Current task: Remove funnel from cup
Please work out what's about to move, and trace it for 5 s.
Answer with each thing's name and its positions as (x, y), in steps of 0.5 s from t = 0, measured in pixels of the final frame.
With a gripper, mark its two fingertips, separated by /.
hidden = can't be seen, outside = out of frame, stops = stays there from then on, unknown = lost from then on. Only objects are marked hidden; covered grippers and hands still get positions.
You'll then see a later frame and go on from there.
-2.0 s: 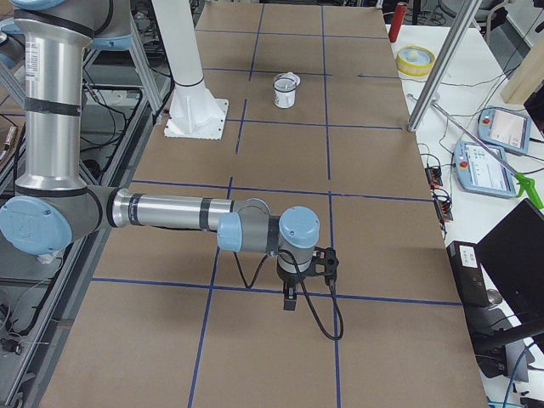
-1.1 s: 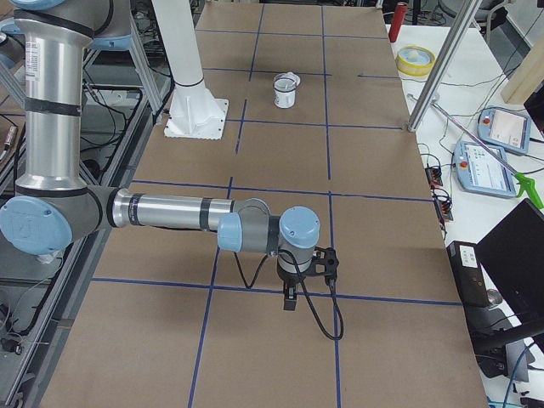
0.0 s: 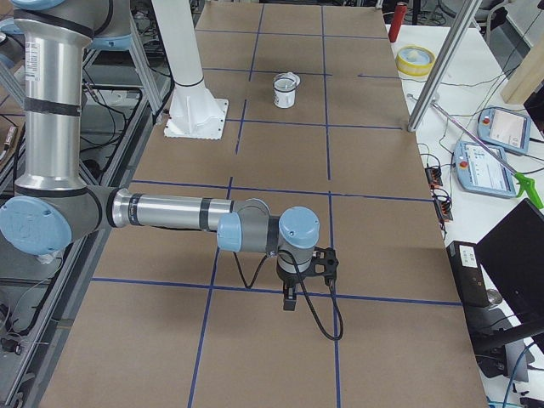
clear glass funnel: (285, 86) (285, 86) (285, 86) (285, 86) (285, 86) (285, 86) (290, 78) (298, 66) (309, 58) (334, 71) (342, 79)
robot's left gripper: outside/(325, 4) (317, 34)/(316, 39) (297, 65)/(301, 72) (285, 82)/(289, 92) (284, 86)/(287, 96) (284, 88)/(287, 96) (285, 92)/(286, 92) (291, 73)/(291, 74) (312, 58)/(312, 58) (340, 68)/(340, 68) (353, 78)/(353, 78)

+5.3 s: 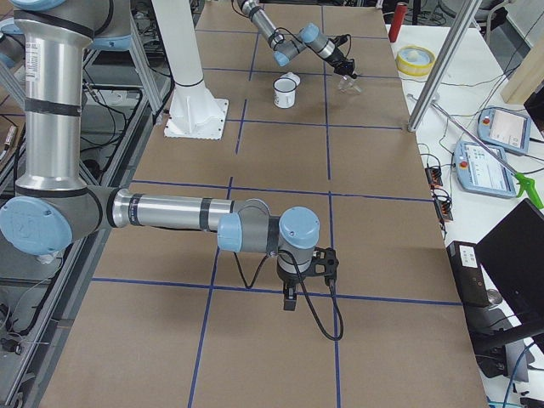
robot's left gripper: (353, 81)/(353, 80) (350, 81)/(356, 79) (346, 72)/(356, 71) (330, 47)/(334, 53) (311, 32)/(312, 41) (301, 46)/(301, 55) (294, 66)/(293, 74) (290, 71)/(289, 80) (289, 75)/(288, 80) stops

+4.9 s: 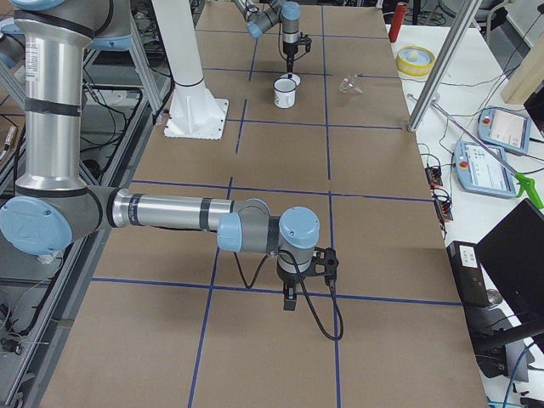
robot's left gripper: (288, 76)/(288, 81) (288, 76)/(288, 81) (289, 74)/(288, 78) (292, 52)/(292, 56) (289, 52)/(290, 56) (286, 74)/(287, 78) (285, 78)/(286, 82) stops

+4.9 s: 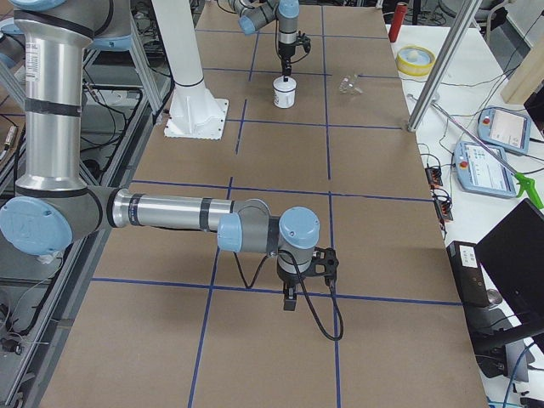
robot's left gripper: (283, 80)/(284, 84) (283, 70)/(286, 79) (300, 46)/(299, 54) (311, 14)/(310, 22) outside/(303, 6) outside stops

